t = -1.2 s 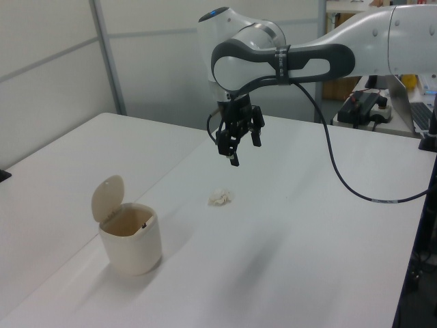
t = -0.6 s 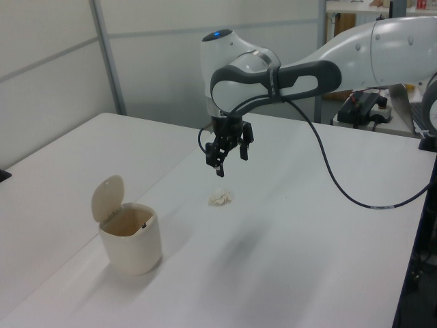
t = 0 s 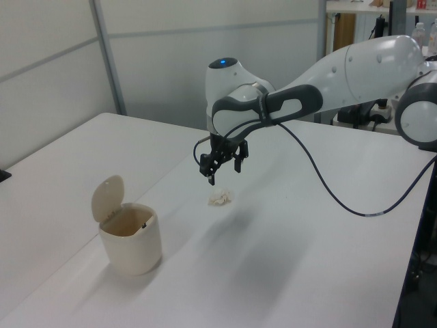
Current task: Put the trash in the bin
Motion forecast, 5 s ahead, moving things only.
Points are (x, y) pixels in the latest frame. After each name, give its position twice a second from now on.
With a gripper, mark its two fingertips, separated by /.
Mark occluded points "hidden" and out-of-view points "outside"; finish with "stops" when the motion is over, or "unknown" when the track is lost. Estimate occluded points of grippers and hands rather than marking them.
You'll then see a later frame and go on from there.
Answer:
crumpled white paper ball: (220, 197) (220, 197) (224, 192) (220, 189) (196, 185) (157, 197) (140, 208) hidden hidden hidden hidden
gripper: (237, 172)/(213, 183) (234, 181)/(209, 190) (239, 189)/(217, 198) (227, 193)/(217, 198) (198, 178)/(193, 179) (155, 204)/(149, 205) (141, 212)/(130, 215) (150, 204)/(121, 212) (200, 183)/(174, 201) (235, 160)/(213, 179) (240, 156)/(219, 174)

